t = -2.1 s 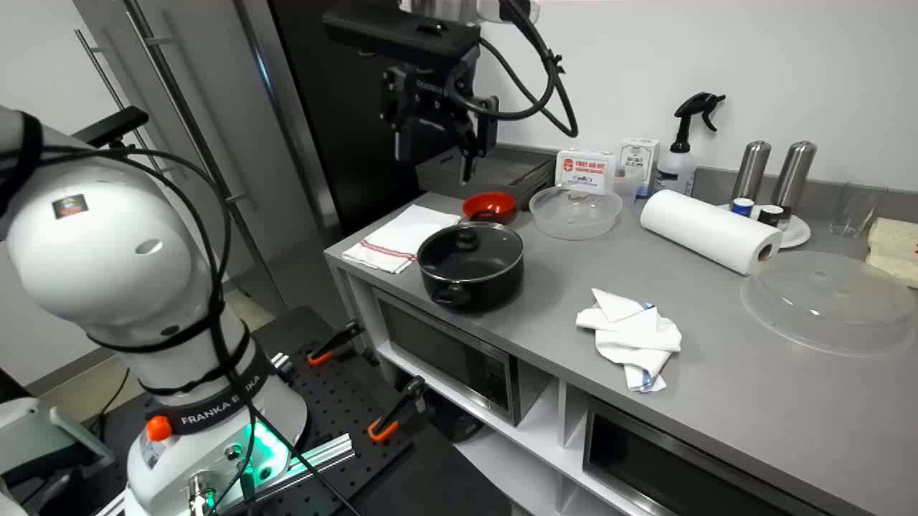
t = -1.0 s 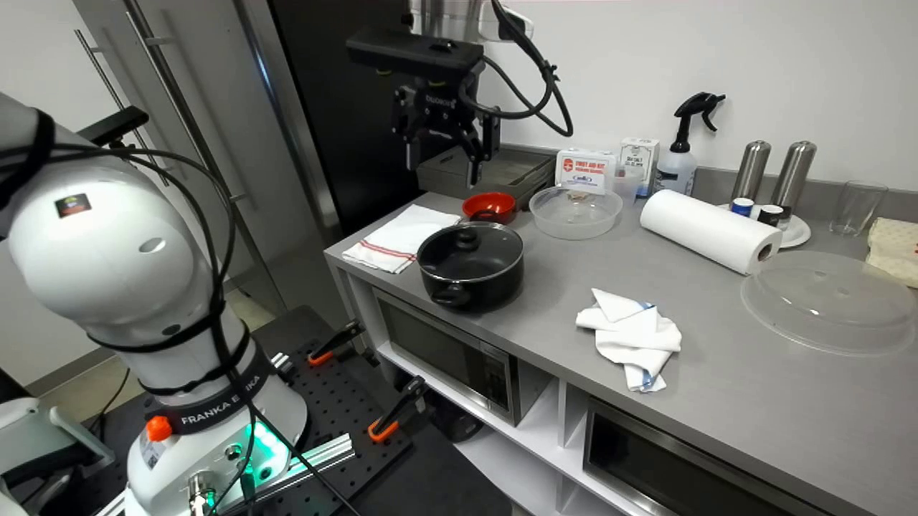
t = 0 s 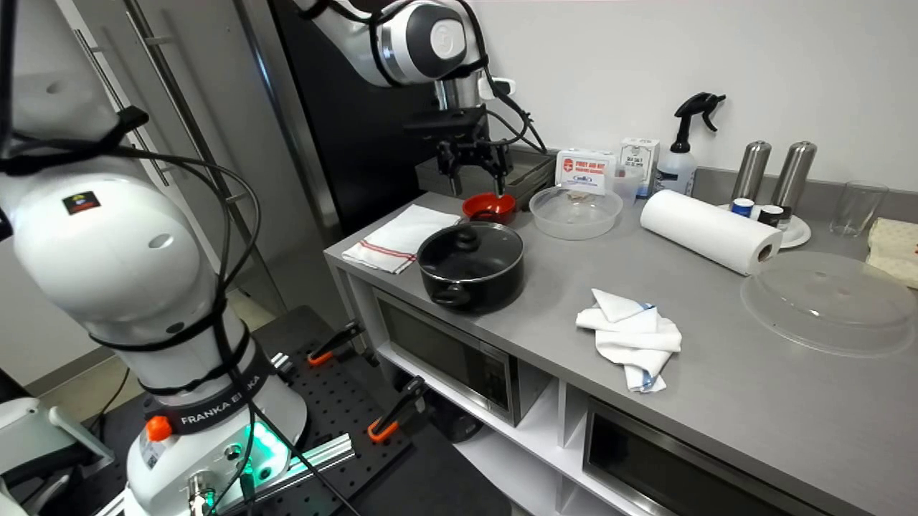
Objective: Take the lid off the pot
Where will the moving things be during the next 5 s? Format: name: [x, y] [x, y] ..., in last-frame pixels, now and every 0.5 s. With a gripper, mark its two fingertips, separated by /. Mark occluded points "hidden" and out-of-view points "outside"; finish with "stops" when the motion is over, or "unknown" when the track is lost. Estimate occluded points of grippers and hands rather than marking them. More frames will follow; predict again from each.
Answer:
glass pot lid with black knob: [470, 251] [470, 251] [470, 251] [470, 251] [470, 251] [470, 251] [470, 251] [470, 251] [470, 249] [469, 244] [480, 231]
gripper: [501, 196]/[463, 195] [512, 212]/[478, 211] [509, 218]/[475, 217] [501, 224]/[468, 222] [488, 233]/[455, 230] [481, 238]/[450, 234] [475, 241]/[458, 239] [477, 240]/[455, 237] [475, 240]/[458, 238] [476, 235]/[459, 233] [485, 218]/[467, 216]

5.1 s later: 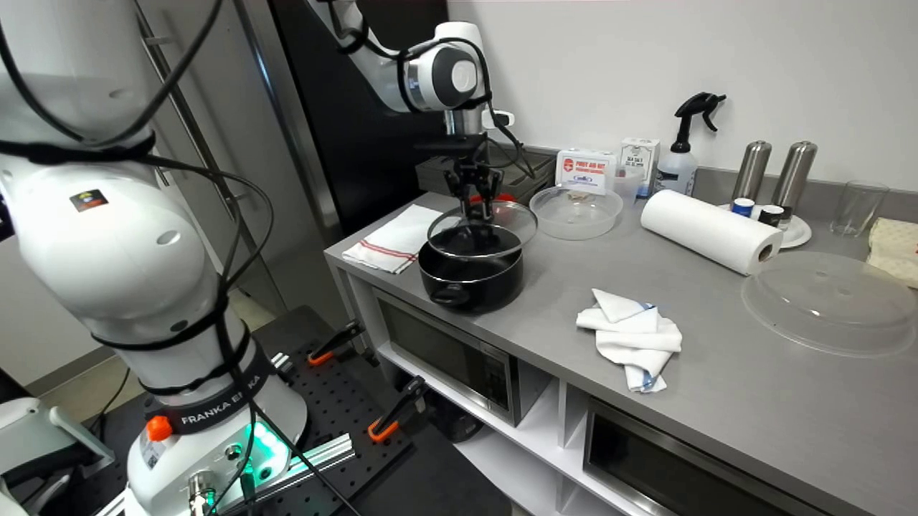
glass pot lid with black knob: [482, 229] [518, 231] [554, 232] [582, 245] [591, 247] [605, 251] [615, 257] [619, 262] [619, 266] stops
gripper: [488, 217]/[471, 216] [524, 219]/[507, 215] [558, 222]/[542, 215] [585, 237]/[570, 228] [595, 238]/[580, 231] [609, 241]/[595, 233] [618, 250]/[604, 243] [623, 250]/[610, 243] [624, 256]/[611, 248] [622, 262]/[610, 253] [626, 257]/[608, 245]

